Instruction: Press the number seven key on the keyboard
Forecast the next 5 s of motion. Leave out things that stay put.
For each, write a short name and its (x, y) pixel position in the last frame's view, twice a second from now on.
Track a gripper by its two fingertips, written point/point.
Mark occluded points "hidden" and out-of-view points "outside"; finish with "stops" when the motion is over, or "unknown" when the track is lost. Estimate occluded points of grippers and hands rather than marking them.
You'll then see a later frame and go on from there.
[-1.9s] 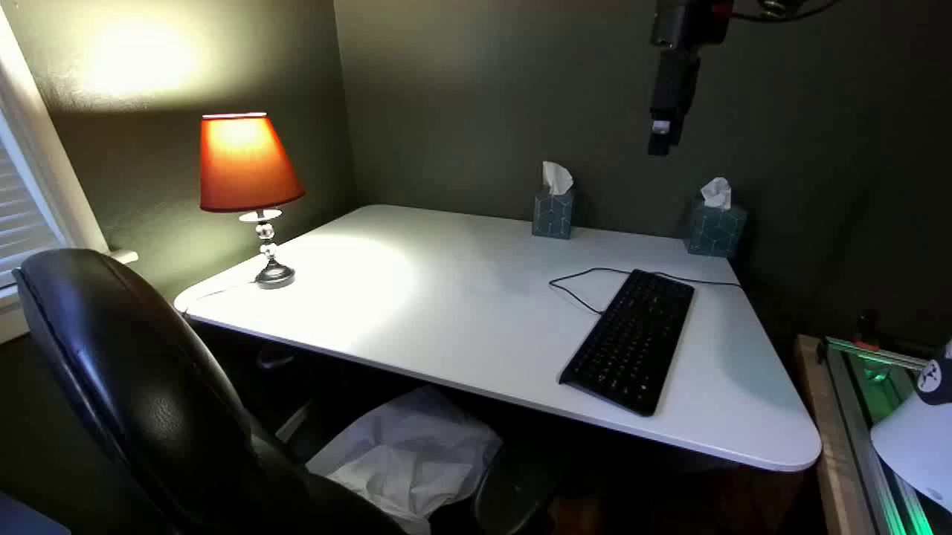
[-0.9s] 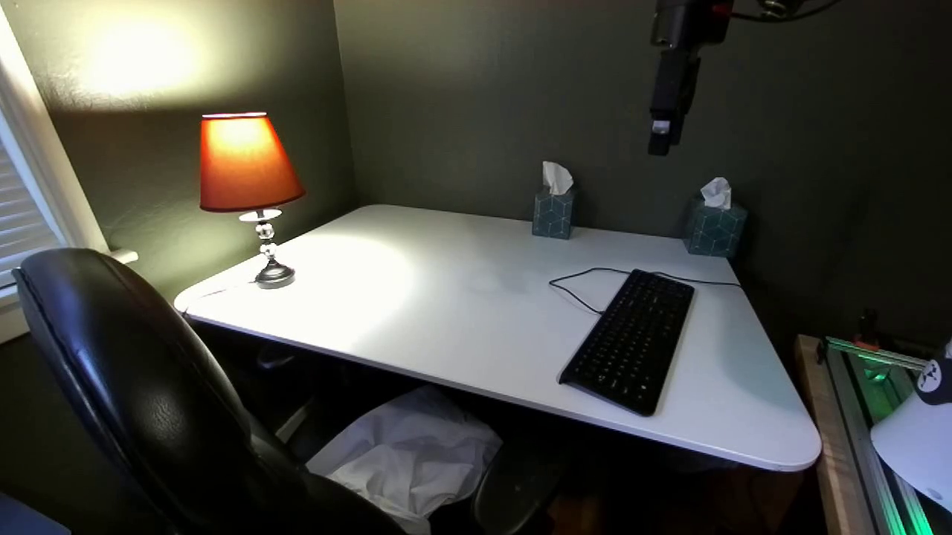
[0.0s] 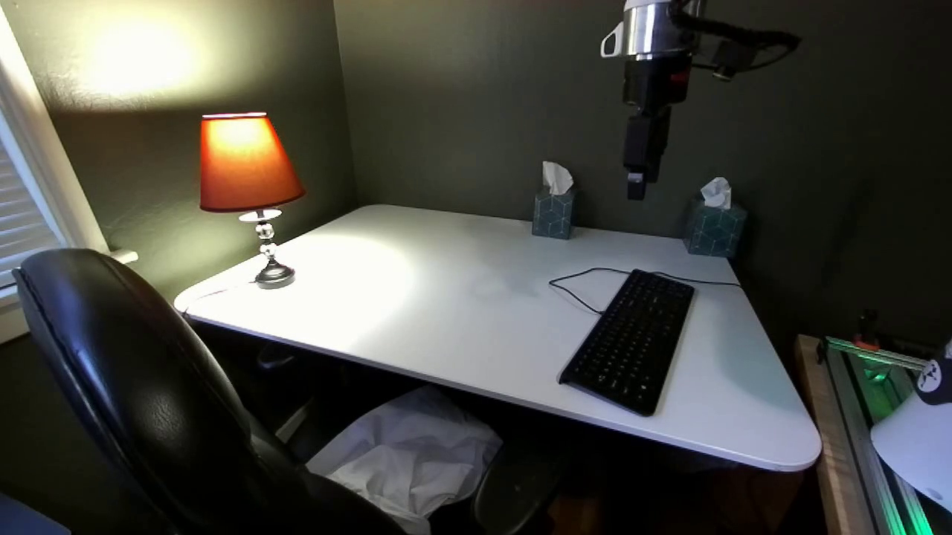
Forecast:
gripper: (649, 183)/(637, 199) (636, 227)/(624, 247) (628, 261)/(615, 282) (626, 261)/(613, 283) (634, 275)/(621, 297) (638, 302)/(631, 314) (631, 315)/(631, 315) (623, 315)/(623, 316) (620, 319)/(620, 319) (617, 322)/(617, 322) (614, 326)/(614, 326)

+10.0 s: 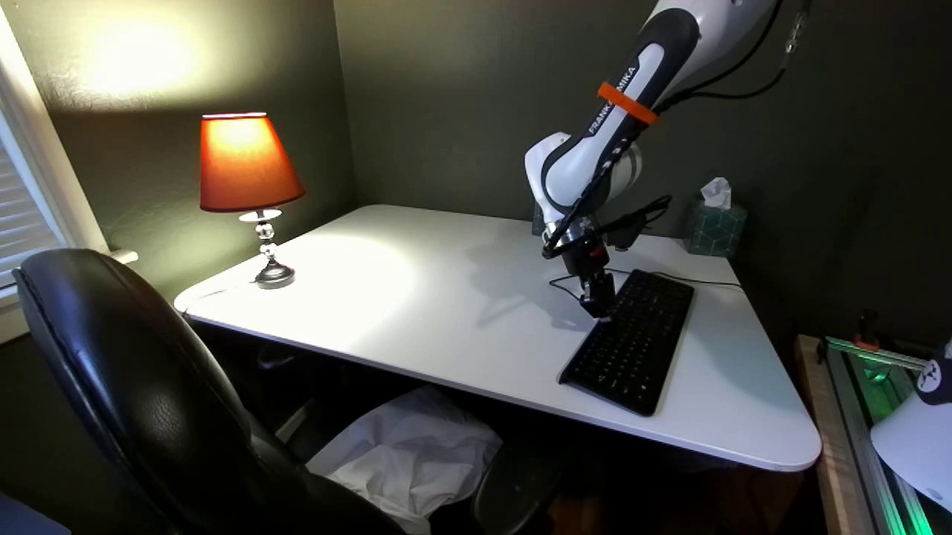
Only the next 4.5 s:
gripper: (614, 330)/(614, 331) (614, 330)/(614, 330) (613, 329)/(613, 329) (615, 323)/(613, 329) (620, 310)/(612, 328) (617, 299)/(607, 320) (619, 292)/(608, 313) (623, 286)/(611, 307) (628, 278)/(616, 299) (633, 269)/(619, 291)

